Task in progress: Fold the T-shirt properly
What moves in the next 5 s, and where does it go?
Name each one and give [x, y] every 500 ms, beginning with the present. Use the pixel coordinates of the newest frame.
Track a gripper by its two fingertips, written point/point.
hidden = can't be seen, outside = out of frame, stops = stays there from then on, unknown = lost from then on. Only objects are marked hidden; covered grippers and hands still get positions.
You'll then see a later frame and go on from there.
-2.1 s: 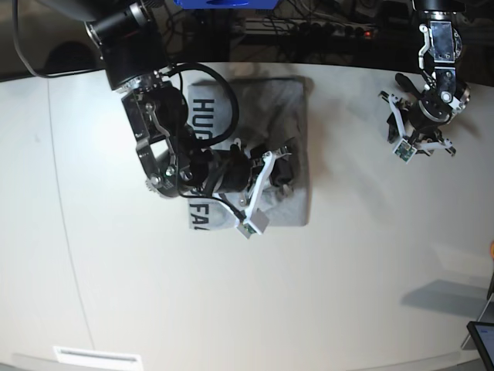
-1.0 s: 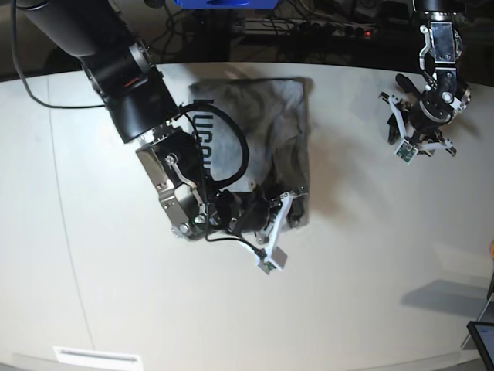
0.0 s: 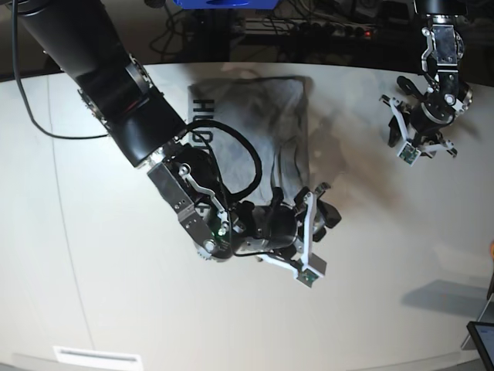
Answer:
robot's left gripper: [398, 140]/[385, 130] [398, 141]/[386, 130] [436, 121]/[436, 120] [432, 120]/[432, 120] [432, 128]/[432, 128] [413, 127]/[412, 127] [390, 95]/[389, 95] [342, 74]/[342, 74] [306, 71]/[306, 70] [313, 96]/[313, 96] [320, 98]/[320, 98]
robot's right gripper: [332, 218]/[319, 229] [275, 183]/[259, 189] [270, 139]/[270, 139] [269, 121]/[269, 121] [274, 103]/[274, 103] [260, 158]/[260, 158] [231, 229]/[231, 229] [196, 251]/[196, 251] [190, 237]/[190, 237] [181, 236]/[181, 236] [181, 230]/[181, 231]

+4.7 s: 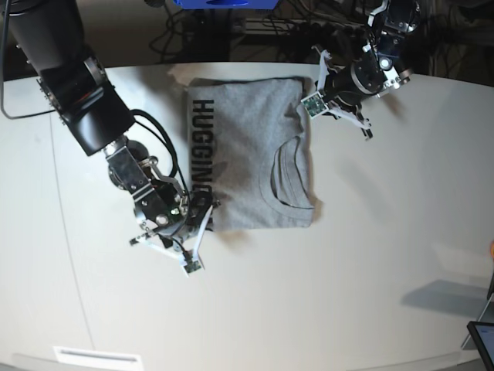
grey printed T-shirt: [250, 153] [250, 153] [250, 153] [250, 153] [254, 162] [257, 174] [258, 187] [253, 198] [242, 204] [237, 205] [235, 206]
robot's left gripper: [317, 106]/[317, 106] [330, 84]/[330, 84] [288, 62]/[287, 62] [276, 69]/[276, 69] [308, 102]/[308, 102] [316, 135]/[316, 135] [330, 171]/[330, 171] [332, 211]/[332, 211] [302, 227]/[301, 227] [290, 238]/[290, 238] [316, 261]/[316, 261]
robot's right gripper: [183, 231]/[183, 231] [179, 231]/[179, 231] [179, 232]/[178, 232] [179, 231]/[179, 231] [179, 229]/[179, 229] [171, 214]/[170, 215] [175, 195]/[175, 195] [169, 191]/[168, 191] [141, 208]/[141, 208] stops

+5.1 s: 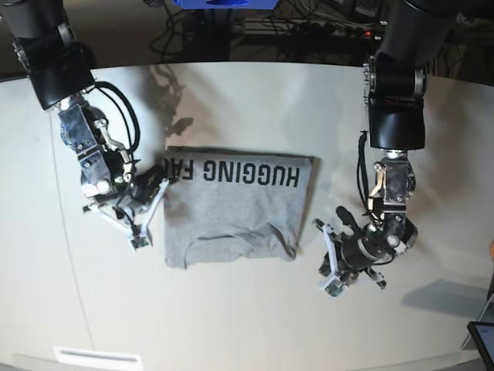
robot's left gripper: [325, 265]/[325, 265] [432, 196]/[432, 196] [424, 169]/[424, 169] [382, 201]/[381, 201] [312, 196]/[311, 196] [316, 185]/[316, 185] [315, 182]/[315, 182] [314, 182]/[314, 182] [315, 180]/[315, 180] [315, 181]/[315, 181] [316, 188]/[316, 188]
robot's right gripper: [142, 207]/[142, 207] [173, 239]/[173, 240] [223, 227]/[223, 227] [238, 230]/[236, 231] [241, 240]/[229, 250] [249, 240]/[238, 249] [258, 239]/[247, 248] [250, 243]/[250, 243] [251, 254]/[250, 254] [245, 259]/[244, 259] [250, 261]/[239, 271]

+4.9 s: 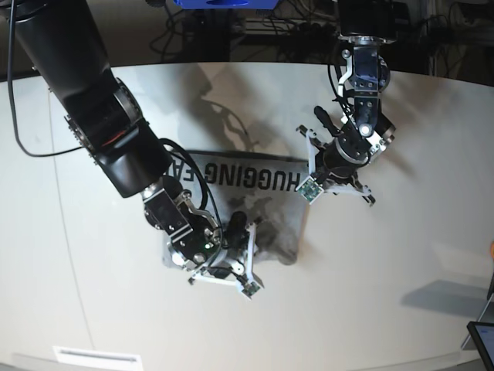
robot's left gripper: [316, 184]/[316, 184] [334, 221]/[334, 221] [305, 241]/[305, 241] [294, 235]/[294, 235] [288, 234]/[288, 234] [286, 213]/[286, 212] [296, 185]/[296, 185] [312, 202]/[312, 202] [299, 177]/[299, 177] [321, 187]/[321, 187] [318, 146]/[317, 146]
robot's right gripper: [248, 255]/[238, 263] [245, 277]/[233, 287] [190, 279]/[188, 280] [176, 249]/[175, 249] [182, 206]/[181, 206] [190, 185]/[189, 186] [194, 166]/[194, 166] [198, 180]/[198, 181] [200, 160]/[200, 160] [184, 181]/[183, 181] [173, 139]/[173, 140]

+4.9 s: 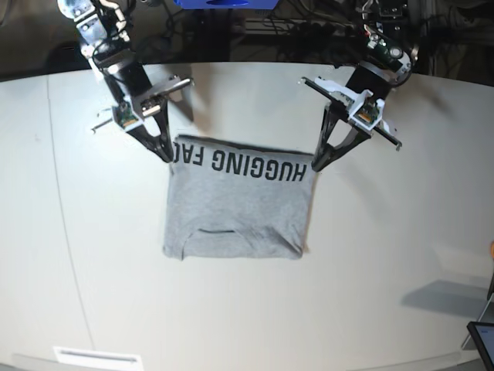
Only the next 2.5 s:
robot's left gripper: [317, 162]/[317, 161] [318, 90]/[318, 90] [305, 44]/[304, 44] [304, 15]/[304, 15] outside [269, 4]/[269, 4]
robot's right gripper: [169, 157]/[168, 157] [148, 81]/[147, 81] [155, 25]/[154, 26] [154, 3]/[154, 3] [140, 16]/[140, 16] [148, 20]/[148, 20]

